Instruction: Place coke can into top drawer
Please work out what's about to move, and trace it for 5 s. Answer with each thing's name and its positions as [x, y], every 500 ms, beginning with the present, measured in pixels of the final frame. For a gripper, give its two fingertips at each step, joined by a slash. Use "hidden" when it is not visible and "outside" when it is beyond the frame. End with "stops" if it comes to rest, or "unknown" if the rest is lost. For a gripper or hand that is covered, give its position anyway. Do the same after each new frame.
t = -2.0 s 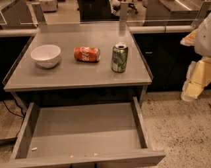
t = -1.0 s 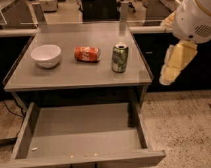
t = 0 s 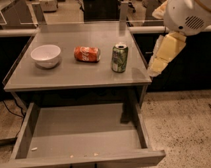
gripper with yellow fingers: [152, 74]/[153, 14] [135, 72]/[136, 17] [119, 69]/[120, 20] [108, 67]/[109, 22] [106, 63]/[110, 20] [104, 59]/[111, 18] [101, 57]/[109, 18] [97, 55]/[104, 15] [95, 55]/[101, 16] [93, 62]/[100, 28] [92, 64]/[99, 33]

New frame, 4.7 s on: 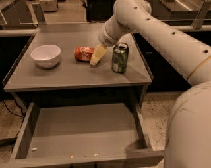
red coke can: [87, 54] [87, 54] [87, 53] [87, 51] [86, 51] [86, 49] [85, 51] [86, 55] [95, 59] [94, 65] [94, 77]
gripper with yellow fingers: [93, 64]/[100, 31] [91, 64]/[99, 35] [91, 62]/[96, 40] [91, 59]/[94, 45] [91, 59]/[94, 44] [91, 57]/[94, 42] [91, 59]/[94, 43] [92, 64]/[95, 45] [101, 69]/[104, 49] [100, 75]/[103, 54] [100, 88]/[104, 67]

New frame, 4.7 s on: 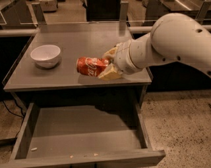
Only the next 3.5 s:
red coke can: [94, 67] [94, 82] [95, 98] [96, 111] [94, 117] [93, 122] stops
gripper with yellow fingers: [99, 77]/[103, 56] [100, 93]/[104, 72] [100, 109]/[105, 88] [100, 121]/[105, 101] [98, 127]/[104, 108] [97, 131]/[103, 112] stops

